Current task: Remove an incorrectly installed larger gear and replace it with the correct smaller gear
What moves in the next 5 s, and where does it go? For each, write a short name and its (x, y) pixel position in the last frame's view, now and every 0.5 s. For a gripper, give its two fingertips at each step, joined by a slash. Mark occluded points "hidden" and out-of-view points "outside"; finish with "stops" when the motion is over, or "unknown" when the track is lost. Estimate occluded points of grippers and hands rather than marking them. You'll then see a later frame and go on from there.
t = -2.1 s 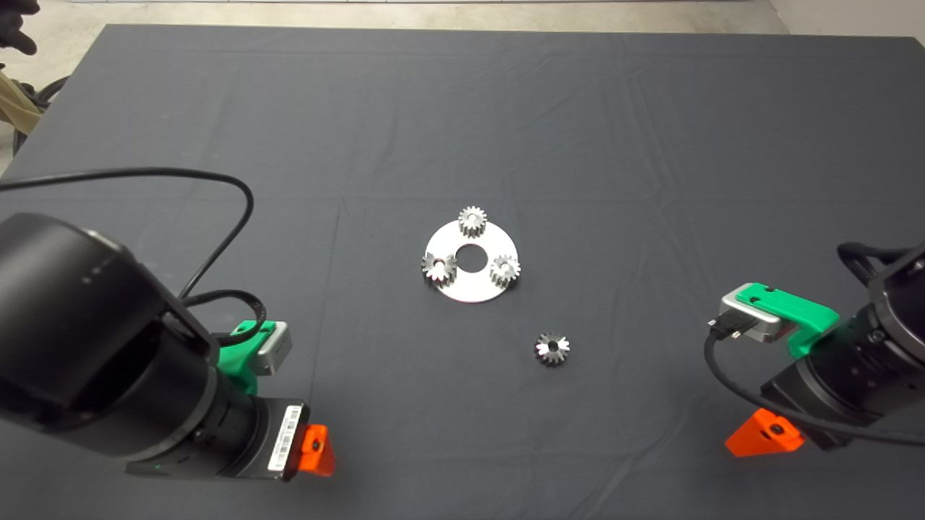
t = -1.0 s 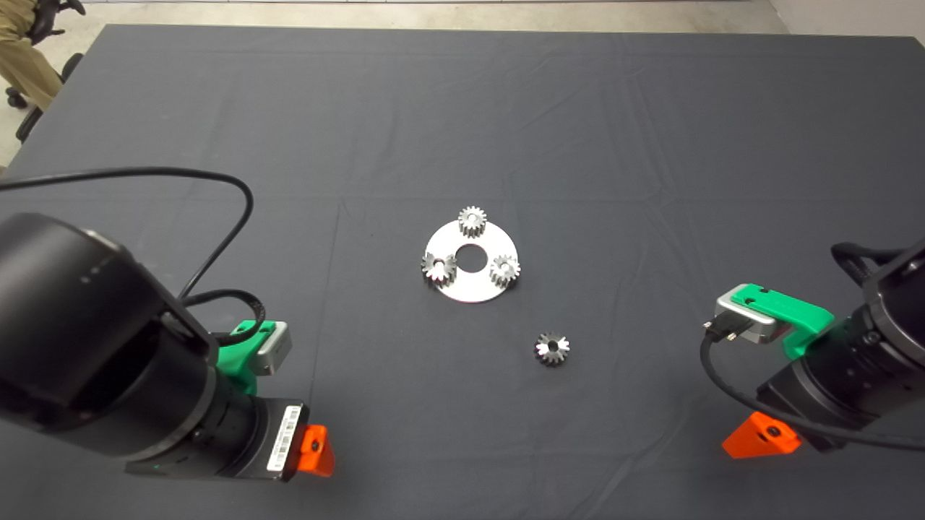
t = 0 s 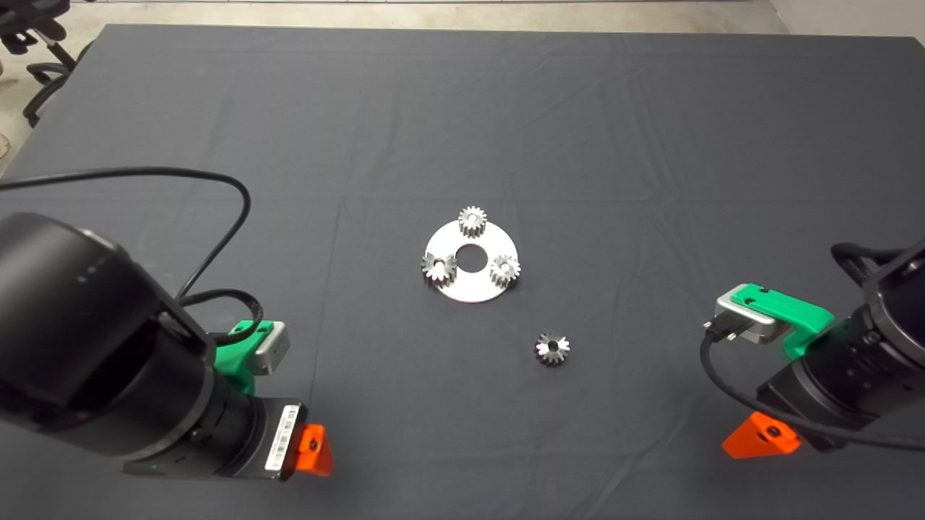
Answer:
robot's left gripper: (218, 469)/(320, 468) (218, 469)/(320, 468) (221, 469)/(322, 469) (260, 420)/(352, 424) (328, 344)/(407, 348) (384, 294)/(457, 295) (408, 272)/(477, 268) (403, 256)/(470, 252) (401, 254)/(468, 251) (406, 271)/(470, 267) (404, 282)/(466, 278)

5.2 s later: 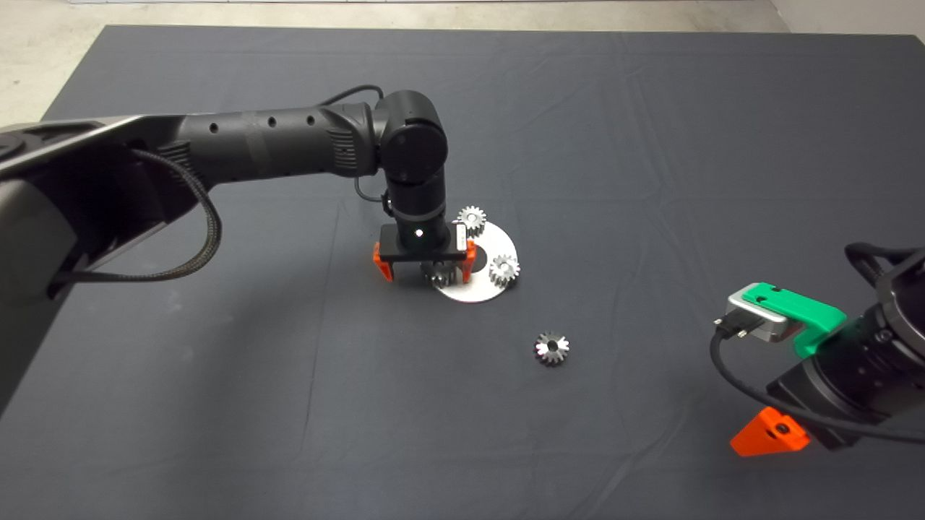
larger silver gear: (439, 267) (439, 267) (439, 267) (439, 267) (439, 267) (439, 267) (439, 267) (439, 267) (433, 266) (429, 253) (407, 270)
robot's left gripper: (401, 280)/(463, 276) (406, 277)/(464, 274) (415, 275)/(465, 272) (418, 275)/(462, 272) (421, 274)/(459, 271) (427, 273)/(457, 271) (428, 273)/(456, 271) (428, 273)/(455, 271) (423, 271)/(450, 269) (420, 259)/(447, 258) (416, 256)/(444, 256)

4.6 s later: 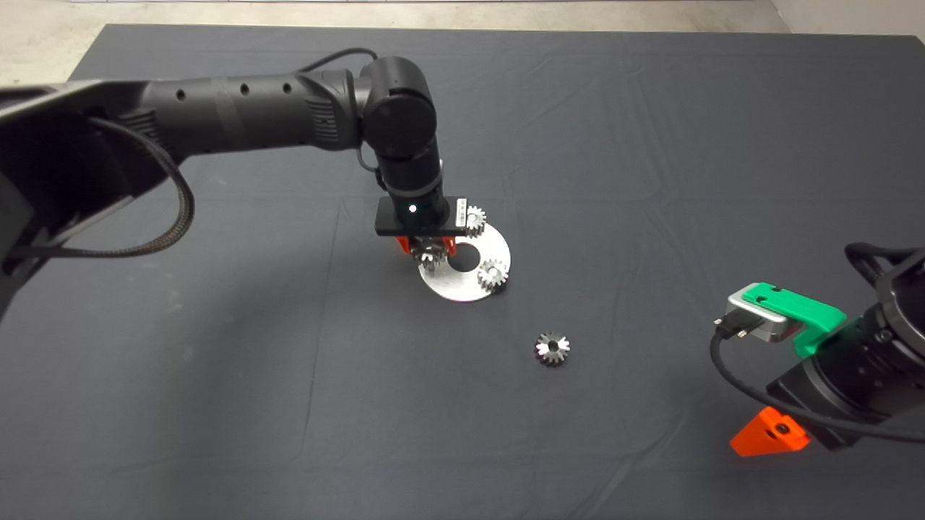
larger silver gear: (428, 250) (402, 275) (376, 299) (351, 324) (354, 346) (357, 363) stops
robot's left gripper: (421, 253)/(448, 252) (401, 260)/(431, 260) (353, 303)/(385, 302) (343, 327)/(376, 326) (346, 355)/(379, 354) (349, 363)/(379, 360) (349, 362)/(381, 358) (347, 361)/(386, 357) (331, 364)/(379, 360) (320, 323)/(378, 320) (214, 385)/(291, 371)
robot's right gripper: (749, 450)/(811, 404) (749, 450)/(811, 404) (748, 450)/(810, 404) (748, 450)/(810, 404) (748, 450)/(810, 404) (747, 450)/(809, 404) (748, 450)/(809, 404) (748, 450)/(810, 404) (747, 449)/(809, 404) (741, 451)/(801, 403) (733, 456)/(789, 402)

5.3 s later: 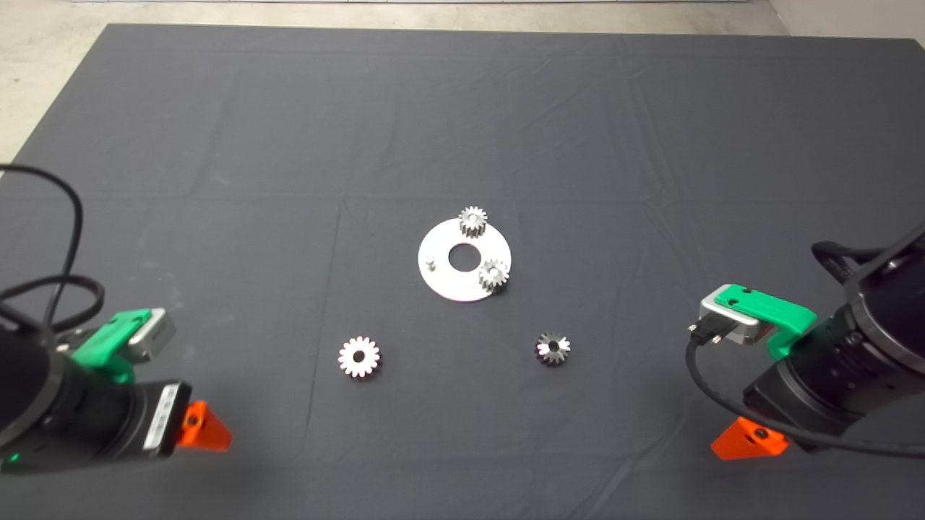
robot's left gripper: (135, 452)/(225, 436) (119, 501)/(217, 500) (246, 444)/(336, 441) (263, 440)/(357, 436) (260, 439)/(354, 435) (258, 436)/(352, 431) (256, 436)/(351, 431) (249, 436)/(344, 428) stops
robot's right gripper: (731, 453)/(788, 400) (713, 424)/(769, 375) (693, 412)/(747, 363) (642, 352)/(688, 307) (594, 327)/(635, 282) (578, 338)/(611, 289) (568, 339)/(596, 281) (564, 367)/(586, 301) (556, 380)/(577, 315) (548, 368)/(570, 304) (546, 375)/(567, 311)

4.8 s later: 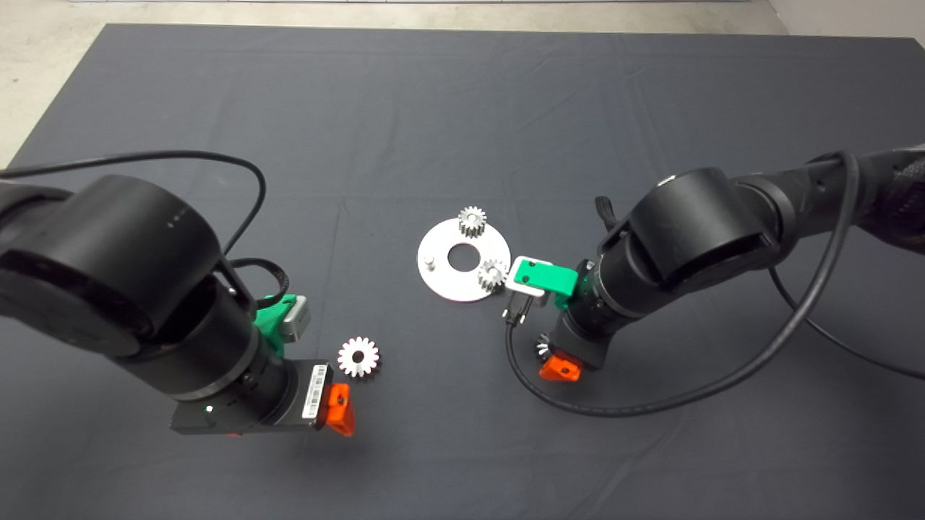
robot's right gripper: (548, 370)/(570, 307) (543, 382)/(565, 317) (543, 383)/(568, 319) (529, 373)/(558, 312) (524, 367)/(559, 311) (532, 364)/(571, 312) (542, 378)/(581, 326) (542, 382)/(581, 330) (542, 375)/(581, 327) (543, 374)/(577, 331) (539, 372)/(569, 334)

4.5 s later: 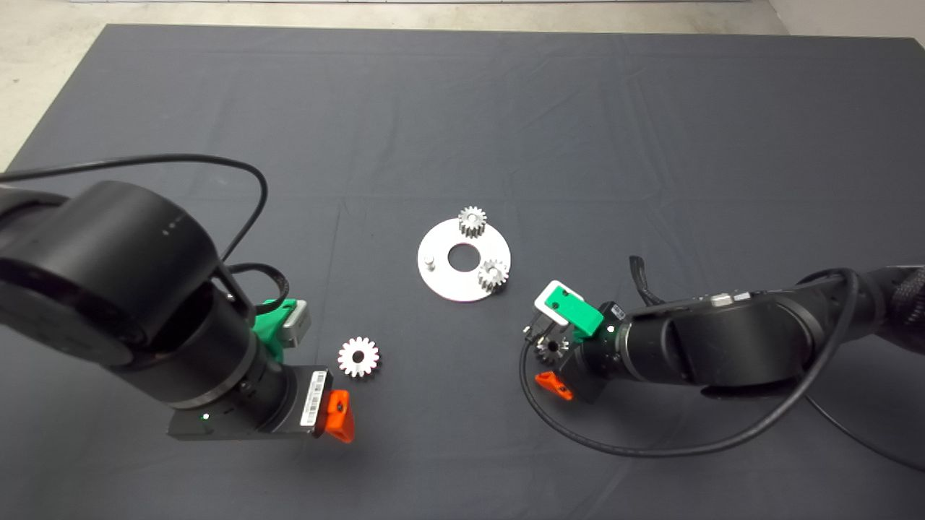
robot's right gripper: (543, 374)/(577, 331) (540, 372)/(570, 334) (536, 372)/(564, 337) (536, 360)/(562, 329) (536, 361)/(561, 332) (538, 366)/(562, 337) (541, 365)/(562, 340) (543, 362)/(561, 341) stops

